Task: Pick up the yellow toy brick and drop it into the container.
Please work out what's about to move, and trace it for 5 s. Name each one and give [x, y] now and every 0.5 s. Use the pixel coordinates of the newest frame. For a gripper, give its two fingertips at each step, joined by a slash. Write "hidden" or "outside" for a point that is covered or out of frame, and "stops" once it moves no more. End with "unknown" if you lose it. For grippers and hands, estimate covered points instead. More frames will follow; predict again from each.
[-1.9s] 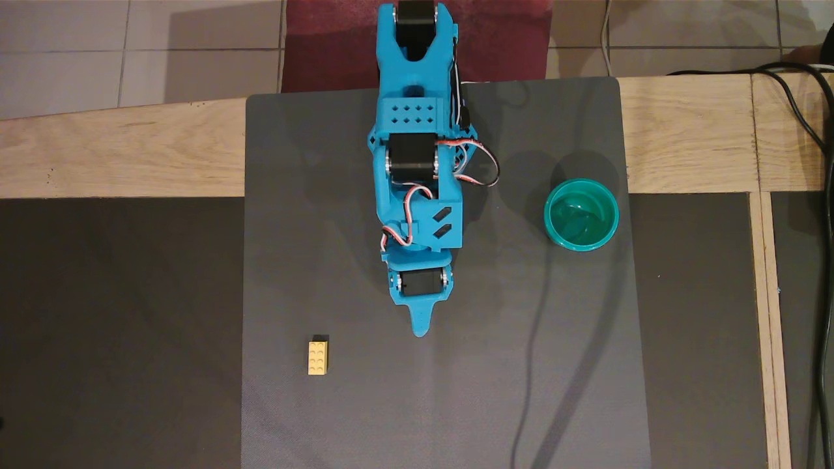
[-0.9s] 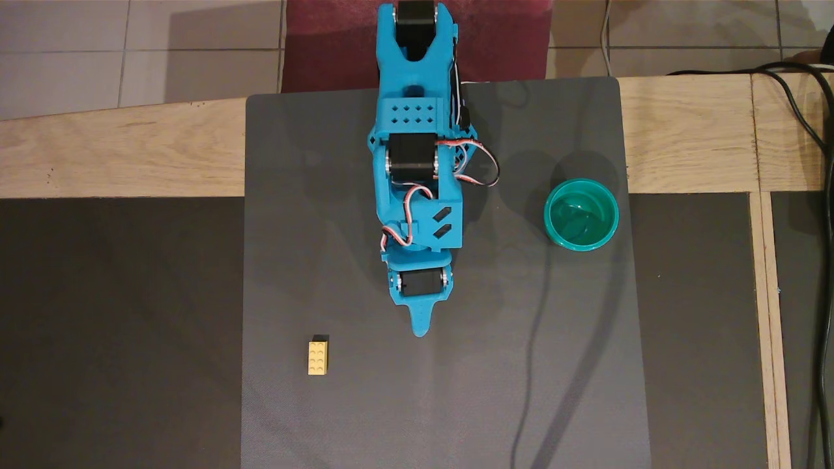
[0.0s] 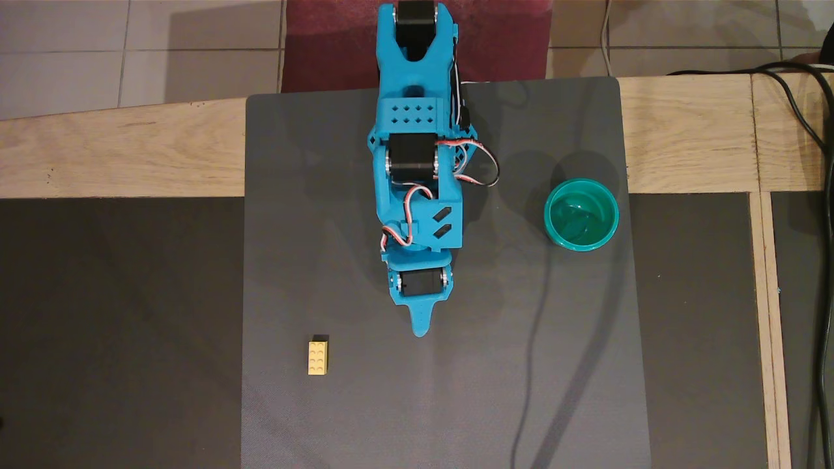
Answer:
blue robot gripper: [421, 335]/[421, 328] [452, 336]/[451, 328] [412, 396]/[408, 388] [317, 379]/[309, 373] [314, 365]/[303, 357] [311, 352]/[297, 342] [341, 355]/[296, 335] [360, 361]/[303, 339] [358, 365]/[301, 342] [350, 361]/[297, 337] [343, 357]/[296, 335]

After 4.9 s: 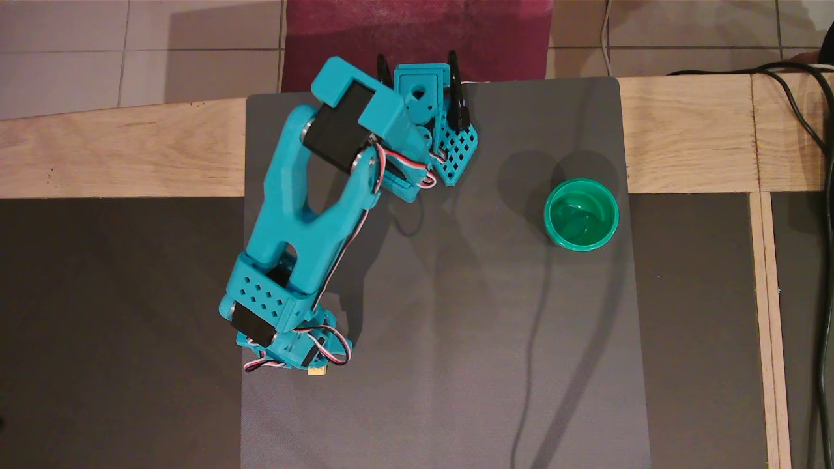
yellow toy brick: [318, 357] hidden hidden hidden hidden hidden hidden hidden [544, 264] [568, 219] [593, 206]
blue robot gripper: [345, 357]/[294, 334] [335, 356]/[301, 343] [326, 353]/[304, 344] [326, 353]/[304, 344] [327, 353]/[305, 344] [356, 395]/[332, 391] [394, 449]/[369, 449] [490, 352]/[465, 353] [557, 258]/[532, 260] [581, 212]/[556, 215] [606, 201]/[581, 202]

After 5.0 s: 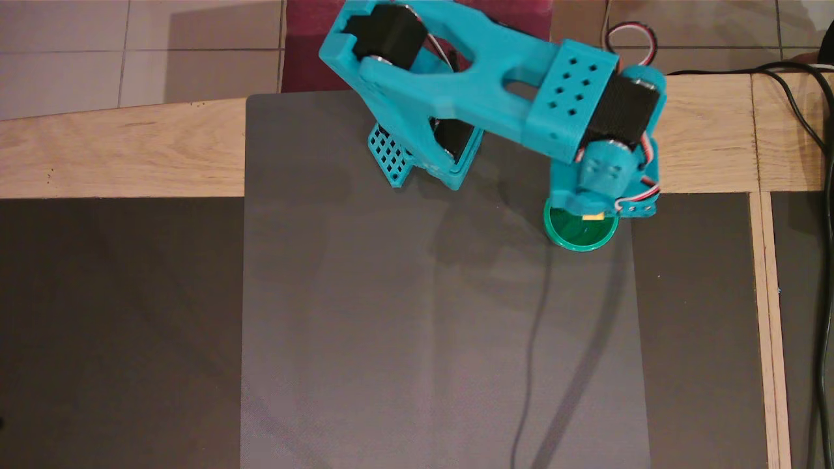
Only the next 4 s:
yellow toy brick: [593, 206] [594, 210] [576, 220] [566, 225] stops
blue robot gripper: [606, 201]/[581, 202] [611, 199]/[580, 202] [526, 278]/[511, 272] [436, 317]/[434, 307] [387, 311]/[388, 303] [405, 325]/[405, 318] [416, 334]/[416, 327] stops

